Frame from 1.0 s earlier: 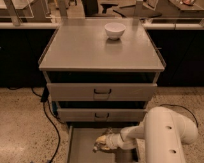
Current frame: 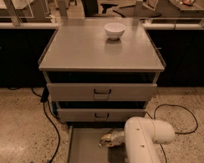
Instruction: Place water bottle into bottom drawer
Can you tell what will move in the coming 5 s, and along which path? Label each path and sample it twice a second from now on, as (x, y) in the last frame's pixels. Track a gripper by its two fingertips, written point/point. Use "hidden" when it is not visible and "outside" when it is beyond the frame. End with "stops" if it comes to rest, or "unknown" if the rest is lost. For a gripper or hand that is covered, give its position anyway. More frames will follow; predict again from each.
white robot gripper with yellow fingers: (101, 139)/(105, 145) (101, 138)/(105, 145) (101, 138)/(105, 145) (101, 138)/(105, 145) (100, 135)/(107, 146) (99, 131)/(109, 148) (100, 131)/(112, 149) (101, 131)/(114, 151) (102, 131)/(117, 152) (104, 132)/(120, 153) (106, 136)/(123, 159)

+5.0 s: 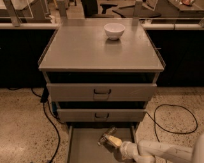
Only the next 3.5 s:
white robot gripper with yellow fingers: (106, 136)/(123, 159) (110, 141)/(125, 162) (117, 145)/(128, 162) (124, 149)/(131, 162) outside outside outside outside

